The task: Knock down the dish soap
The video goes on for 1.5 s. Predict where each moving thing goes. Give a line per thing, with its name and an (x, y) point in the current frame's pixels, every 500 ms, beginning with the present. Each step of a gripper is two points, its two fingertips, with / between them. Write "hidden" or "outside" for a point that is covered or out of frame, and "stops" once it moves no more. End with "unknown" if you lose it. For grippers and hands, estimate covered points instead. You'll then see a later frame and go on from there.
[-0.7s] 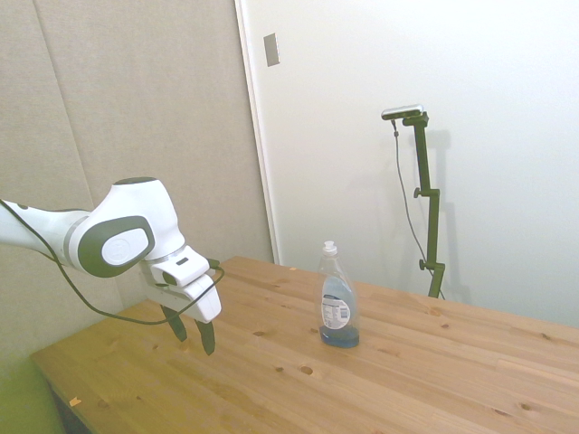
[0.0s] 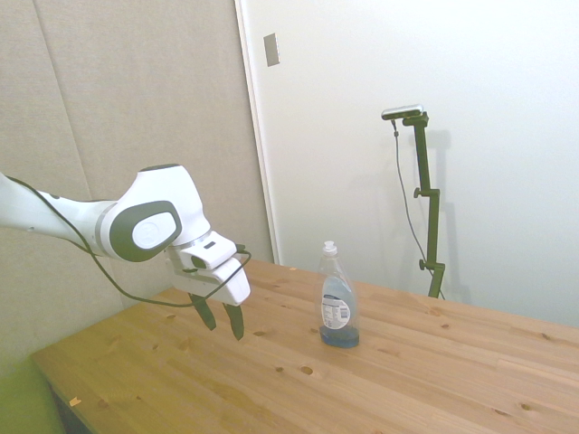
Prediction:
gripper: (240, 332)/(215, 323) (281, 322)/(264, 317) (313, 305)/(307, 304) (328, 285)/(328, 285)

